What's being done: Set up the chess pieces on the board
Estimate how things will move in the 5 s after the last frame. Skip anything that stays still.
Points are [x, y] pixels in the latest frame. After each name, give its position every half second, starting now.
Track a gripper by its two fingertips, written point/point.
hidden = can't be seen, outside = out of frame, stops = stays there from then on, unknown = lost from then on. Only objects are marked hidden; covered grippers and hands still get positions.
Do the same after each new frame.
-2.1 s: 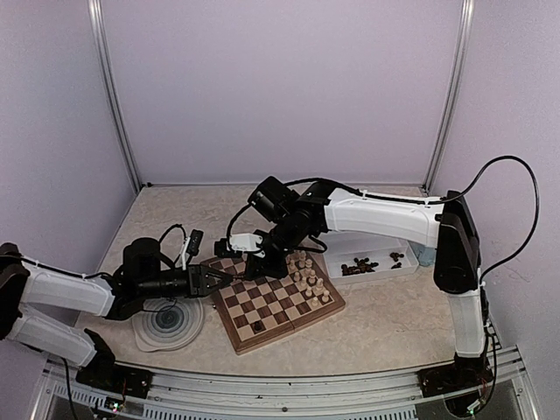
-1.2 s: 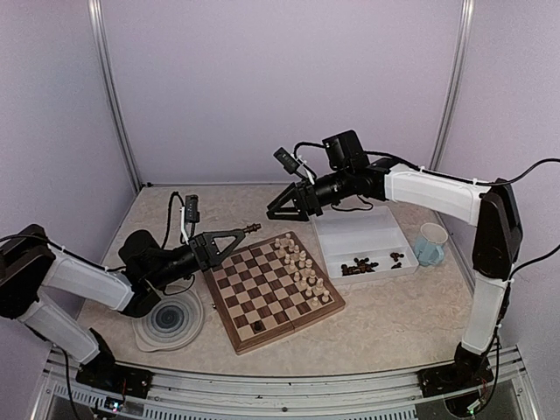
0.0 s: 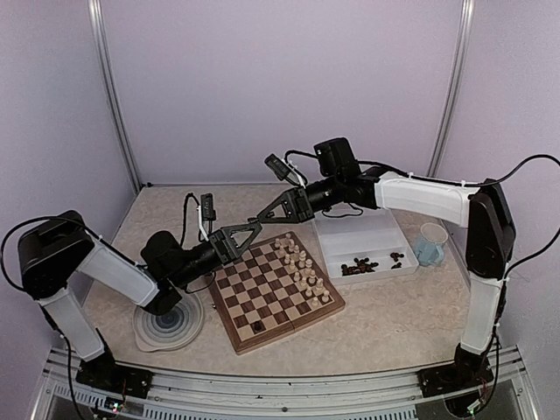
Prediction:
dark chess king: [257, 219] [224, 246] [228, 280] [226, 284] stops
dark chess pawn: [358, 261] [358, 261] [358, 261] [358, 261] [358, 261] [358, 261] [358, 261] [357, 261] [355, 261] [351, 262] [347, 263]
robot's left gripper: [258, 228]/[260, 226] [167, 185]/[180, 178] [136, 202]/[152, 195] [138, 205]/[154, 198] [139, 205]/[155, 199] [141, 206]/[156, 200] [170, 213]/[186, 211] [208, 219]/[226, 224] [209, 221]/[227, 226] [210, 222]/[229, 227] [215, 218]/[233, 224]
robot's right gripper: [259, 220]/[259, 219] [225, 245]/[225, 241] [230, 282]/[230, 278] [230, 292]/[230, 288] [229, 295]/[229, 284] [234, 295]/[233, 278] [333, 230]/[336, 222] [367, 251]/[368, 245] [368, 264]/[369, 258] [367, 274]/[367, 265] [359, 272]/[359, 270]

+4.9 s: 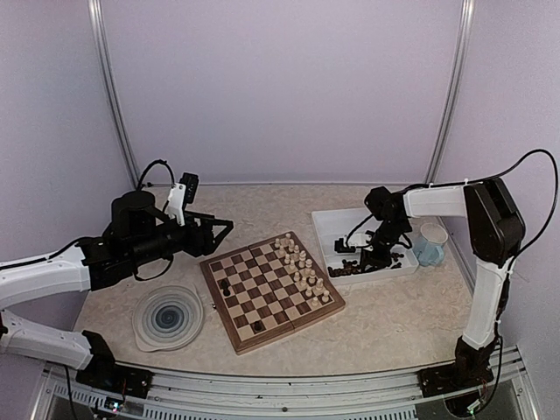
dark chess queen: [351, 268] [348, 266] [348, 252] [348, 240] [349, 238] [350, 237] [351, 237] [353, 237] [357, 234] [361, 228] [357, 229]
dark chess pawn: [347, 262] [346, 265] [349, 256] [352, 248] [352, 247] [352, 247] [352, 247] [355, 248] [357, 257] stops
dark chess bishop: [356, 268] [353, 269] [355, 258] [357, 249] [357, 248] [357, 247] [357, 247] [361, 250] [364, 263] stops
robot's left gripper: [214, 218]/[232, 224] [224, 222]/[241, 228] [258, 218]/[275, 222] [322, 218]/[335, 214] [338, 235]/[347, 230] [336, 235]/[347, 229] [342, 234]/[349, 231] [347, 233]/[348, 232] [351, 231]/[353, 230] [354, 225]/[355, 223] [350, 226]/[351, 224]
robot's right gripper: [362, 274]/[362, 267] [360, 269]/[360, 266] [368, 258]/[368, 255] [368, 247]/[368, 245] [368, 246]/[369, 243] [368, 246]/[368, 243] [368, 246]/[368, 243] [375, 245]/[376, 243] [373, 253]/[376, 239] [357, 243]/[359, 231] [357, 237]/[357, 234]

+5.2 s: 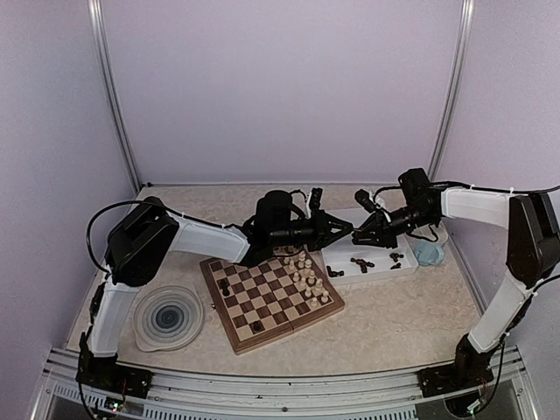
dark chess queen: [356, 230] [352, 231] [345, 228] [326, 221] [274, 228] [242, 277] hidden hidden hidden hidden [231, 297]
robot's left gripper: [348, 229]/[349, 227] [341, 231]/[342, 230] [333, 216]/[334, 215] [329, 225]/[331, 224] [265, 219]/[268, 220] [243, 280]/[245, 282] [238, 292]/[241, 295] [231, 294]/[233, 296] [229, 290]/[236, 296] [237, 262]/[250, 272] [252, 216]/[273, 225]
robot's right gripper: [356, 241]/[356, 237] [350, 243]/[349, 240] [374, 249]/[378, 241] [377, 251]/[382, 242] [377, 237]/[383, 227] [376, 240]/[382, 231] [376, 241]/[382, 232] [375, 242]/[382, 233] [375, 243]/[381, 234] [375, 244]/[381, 235] [378, 247]/[381, 239]

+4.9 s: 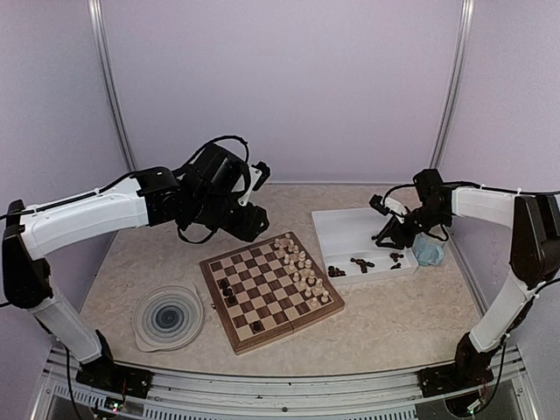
dark chess pawn: [355, 260] [353, 260] [351, 261] [351, 261] [354, 259] [354, 263] [359, 277] [367, 289] [370, 303] stops
dark chess bishop: [363, 266] [361, 267] [359, 267] [358, 267] [359, 267] [360, 271] [366, 285] [375, 297] [381, 311] [382, 313] [378, 310]
white plastic tray: [364, 244] [364, 244] [364, 245] [367, 247] [372, 248] [375, 253] [379, 265] [385, 274] [390, 282] stops
light blue mug: [431, 245] [431, 245] [431, 245] [432, 245] [436, 246] [438, 247] [441, 248] [445, 249] stops
robot's left gripper: [249, 217]/[268, 226] [272, 209]/[292, 215] [276, 214]/[297, 221] [279, 221]/[299, 228] [289, 221]/[309, 226] [310, 223]/[327, 223] [309, 224]/[327, 224] [311, 225]/[328, 226] [314, 227]/[332, 228] stops
robot's right gripper: [377, 244]/[381, 235] [367, 258]/[370, 249] [360, 263]/[363, 254] [362, 270]/[363, 263] [365, 271]/[365, 268] [367, 268]/[367, 265] [370, 285]/[371, 280] [379, 291]/[379, 286] [384, 306]/[384, 295] [388, 308]/[387, 302] [384, 315]/[384, 307]

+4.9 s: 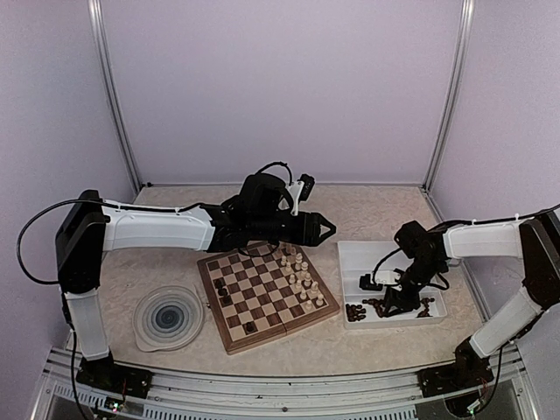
dark chess pawn: [367, 302] [363, 303] [362, 302] [361, 301] [359, 300] [360, 289] [362, 276] [364, 271] [365, 269] [346, 274] [301, 288]
dark chess bishop: [379, 310] [375, 310] [374, 309] [370, 309] [367, 309] [367, 298] [368, 286] [371, 283] [375, 285] stops
robot's left gripper: [317, 228]/[335, 230] [317, 228]/[335, 230] [317, 228]/[335, 230] [316, 231]/[334, 233] [316, 236]/[334, 238] [321, 241]/[336, 242] [346, 265]/[357, 265] [360, 267]/[367, 267] [364, 270]/[365, 270] [347, 260]/[349, 260] [267, 258]/[269, 260]
robot's right gripper: [385, 315]/[385, 306] [381, 312]/[381, 303] [381, 307]/[381, 299] [379, 315]/[378, 306] [373, 308]/[373, 301] [375, 297]/[375, 295] [378, 283]/[378, 280] [379, 278]/[379, 275] [380, 277]/[380, 274] [387, 285]/[387, 282] [386, 284]/[387, 281]

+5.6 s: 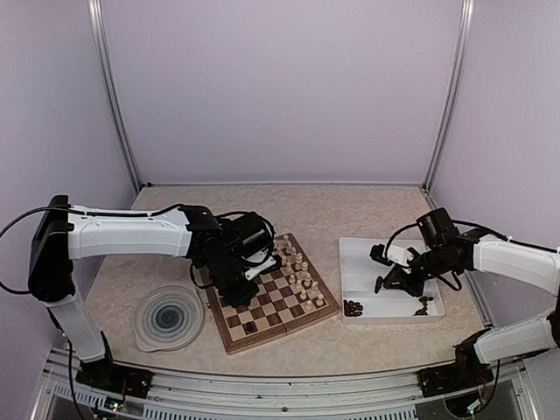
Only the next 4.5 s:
dark chess bishop: [378, 284] [378, 284] [378, 284] [378, 283] [373, 255] [371, 234] [372, 233] stops
robot's left gripper: [245, 300]/[247, 302] [243, 310]/[245, 312] [243, 315]/[245, 317] [238, 302]/[248, 316] [304, 231]/[320, 246] [349, 227]/[361, 238] [360, 232]/[363, 233] [372, 238]/[371, 237] stops
robot's right gripper: [386, 284]/[387, 282] [386, 284]/[386, 281] [386, 284]/[386, 281] [386, 284]/[386, 281] [382, 256]/[383, 254] [381, 233]/[381, 231] [382, 236]/[381, 233] [383, 234]/[383, 232] stops

